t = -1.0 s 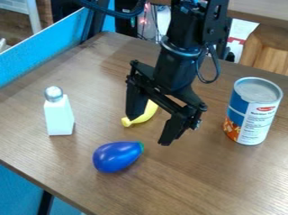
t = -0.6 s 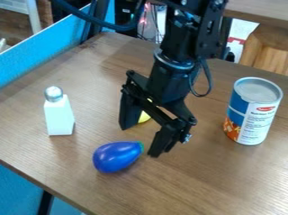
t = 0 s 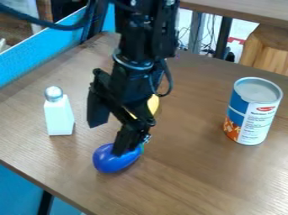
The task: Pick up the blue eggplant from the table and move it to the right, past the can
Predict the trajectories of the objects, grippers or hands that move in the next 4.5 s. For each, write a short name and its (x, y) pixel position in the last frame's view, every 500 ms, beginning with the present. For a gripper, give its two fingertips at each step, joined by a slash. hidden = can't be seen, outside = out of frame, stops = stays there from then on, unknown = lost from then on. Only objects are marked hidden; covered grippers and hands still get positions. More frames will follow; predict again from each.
blue toy eggplant: (117, 157) (117, 157) (117, 158) (130, 151) (186, 136) (277, 125) hidden hidden hidden hidden
black robot gripper: (95, 126)/(117, 154) (94, 135)/(115, 161) (93, 162)/(112, 186) (109, 160)/(136, 179) (164, 153)/(200, 166) (250, 147)/(286, 159) outside outside outside outside

